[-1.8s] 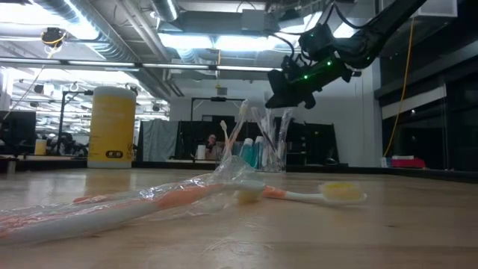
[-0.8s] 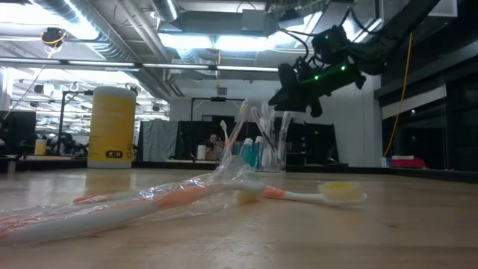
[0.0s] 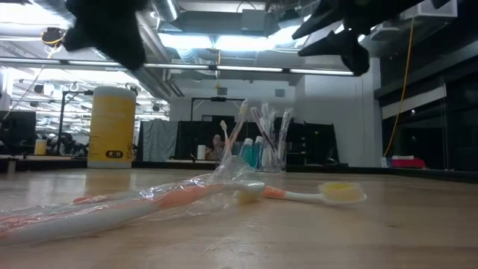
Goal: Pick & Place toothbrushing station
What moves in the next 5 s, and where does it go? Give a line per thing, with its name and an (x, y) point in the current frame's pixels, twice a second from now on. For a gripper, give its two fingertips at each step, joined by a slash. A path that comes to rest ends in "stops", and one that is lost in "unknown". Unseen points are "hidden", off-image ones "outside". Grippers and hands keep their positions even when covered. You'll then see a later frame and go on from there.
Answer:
orange and white toothbrush: (152, 193) (152, 193) (152, 193) (175, 160) (206, 96) (221, 87) (227, 105) (230, 126) (226, 136) (221, 137) (220, 137)
robot's left gripper: (138, 69)/(144, 62) (185, 132)/(195, 125) (195, 169)/(209, 164) (202, 186)/(206, 186) (224, 88)/(226, 87) (229, 67)/(230, 66) (232, 88)/(233, 87) (238, 108)/(239, 107) (233, 125)/(234, 124) (222, 101)/(226, 97) (214, 104)/(220, 102)
robot's right gripper: (292, 39)/(298, 55) (316, 7)/(319, 29) outside outside outside outside outside outside outside outside outside

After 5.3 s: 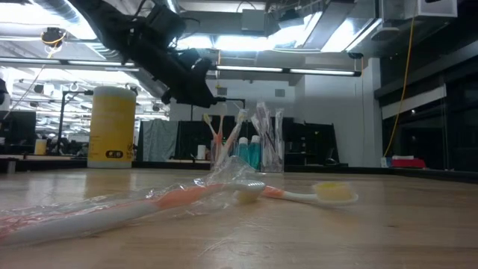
orange and white toothbrush: (274, 193) (274, 193) (274, 193) (274, 193) (273, 192) (259, 189) (223, 186) (157, 186) (148, 185) stops
robot's left gripper: (211, 107)/(217, 104) (211, 108)/(215, 100) (219, 117)/(219, 108) (235, 162)/(232, 163) (229, 173)/(220, 175) (199, 201)/(194, 203) (185, 203)/(187, 204) (105, 175)/(108, 177) (181, 139)/(188, 134) (209, 172)/(216, 171) (210, 184)/(215, 183)

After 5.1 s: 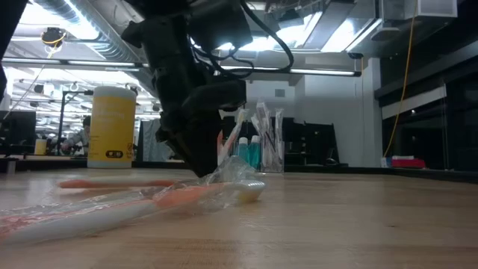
orange and white toothbrush: (149, 182) (202, 144) (247, 114) (239, 114) (229, 119) (223, 135) (223, 135) (223, 135) (223, 135) hidden hidden
plastic-wrapped orange toothbrush: (131, 208) (131, 208) (131, 208) (131, 208) (131, 208) (131, 208) (131, 208) (131, 208) (131, 208) (133, 210) (147, 200)
robot's left gripper: (211, 184)/(213, 184) (261, 130)/(261, 130) (259, 84)/(259, 84) (247, 88)/(247, 88) (237, 88)/(237, 88) (228, 113)/(228, 113) (218, 105)/(222, 104) (191, 109)/(198, 102) (178, 139)/(191, 119) (220, 193)/(240, 176) (214, 202)/(216, 201)

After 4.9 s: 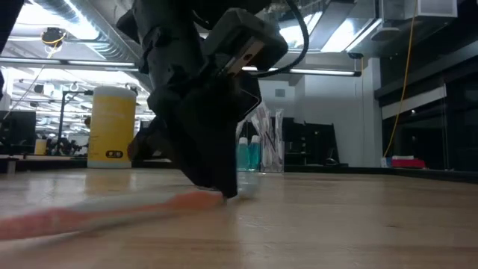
plastic-wrapped orange toothbrush: (128, 208) (219, 167) (232, 101) (229, 109) (232, 129) (233, 124) (232, 129) (234, 115) (241, 110) (259, 137) (259, 137)
robot's left gripper: (211, 204)/(222, 198) (249, 150)/(249, 150) (238, 70)/(238, 70) (231, 74)/(231, 74) (242, 94)/(242, 94) (240, 99)/(240, 99) (235, 115)/(235, 115) (238, 110)/(243, 109) (227, 40)/(233, 36) (203, 14)/(208, 9) (239, 81)/(243, 79)

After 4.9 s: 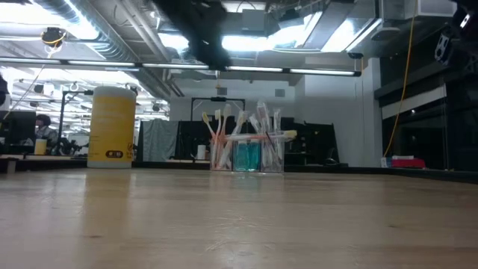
plastic-wrapped orange toothbrush: (259, 137) (259, 137) (259, 137) (258, 137) (252, 132) (241, 120) (230, 115) (219, 134) stops
robot's left gripper: (222, 70)/(226, 66) (278, 97)/(281, 100) (280, 118)/(282, 121) (283, 132)/(285, 135) (279, 130)/(279, 130) (266, 82)/(266, 82) (237, 86)/(237, 86) (219, 112)/(219, 112) (214, 90)/(218, 91) (195, 68)/(202, 63) (161, 30)/(165, 19)

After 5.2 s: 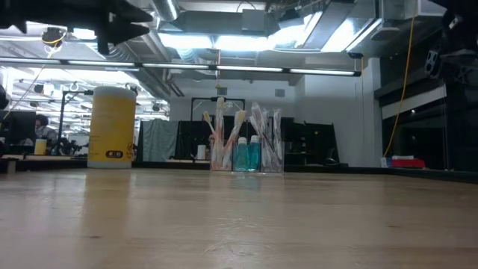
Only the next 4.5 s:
robot's left gripper: (152, 32)/(156, 21) (140, 54)/(140, 44) (137, 85)/(136, 76) stops
robot's right gripper: outside outside/(425, 17) outside/(421, 11) (434, 22)/(424, 40) (428, 45)/(420, 61) (422, 6)/(403, 27) (402, 54)/(385, 64) (387, 58)/(376, 65) (385, 58)/(375, 66) (382, 60)/(372, 68)

